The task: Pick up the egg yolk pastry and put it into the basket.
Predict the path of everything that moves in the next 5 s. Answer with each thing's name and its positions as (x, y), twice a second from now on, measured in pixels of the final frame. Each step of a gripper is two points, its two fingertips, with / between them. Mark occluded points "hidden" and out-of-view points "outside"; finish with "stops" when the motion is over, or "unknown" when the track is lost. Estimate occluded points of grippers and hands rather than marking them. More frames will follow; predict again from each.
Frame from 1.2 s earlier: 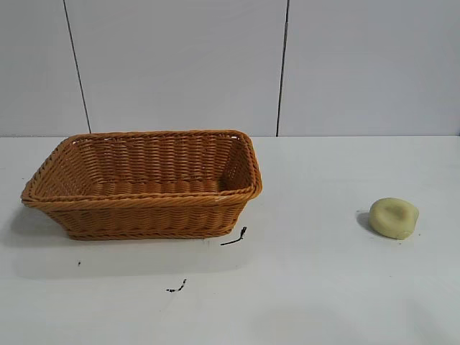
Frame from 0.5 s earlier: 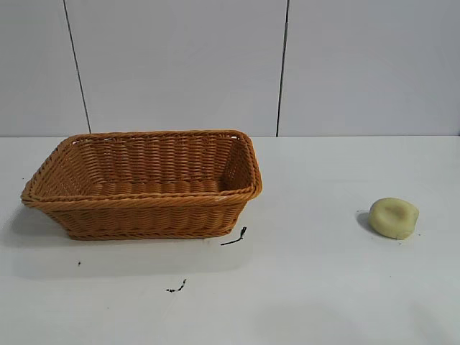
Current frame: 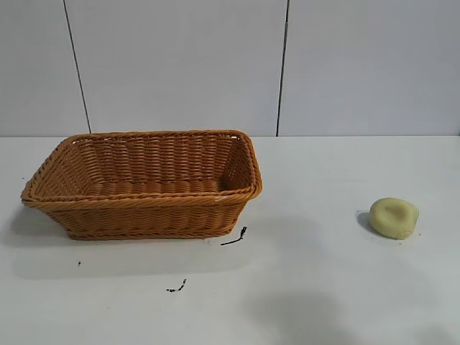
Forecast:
pale yellow egg yolk pastry: (394, 218) (394, 218) (394, 218) (394, 218) (394, 218) (394, 218) (393, 215) (383, 193) (321, 150) (258, 106) (206, 102)
robot's right gripper: outside (458, 162)/outside (396, 164)/(443, 163) (376, 209)/(419, 207) (369, 227)/(411, 225) (378, 226)/(402, 225) (387, 224)/(394, 223) (401, 140)/(409, 140) (353, 87)/(361, 87) (227, 84)/(234, 83) (145, 141)/(153, 140)

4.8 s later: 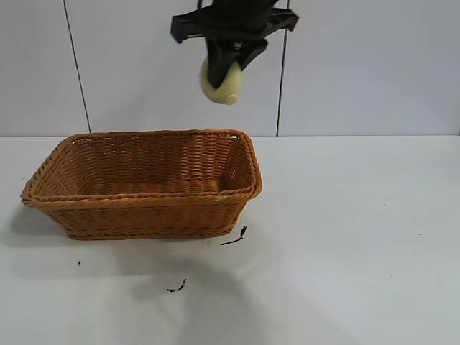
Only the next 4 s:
pale yellow egg yolk pastry: (221, 80) (185, 135) (149, 190) stops
robot's right gripper: (163, 113)/(171, 112) (146, 177)/(154, 175) (137, 154)/(171, 144) (215, 94)/(247, 90) (339, 92)/(371, 90) (381, 68)/(418, 68) outside outside outside

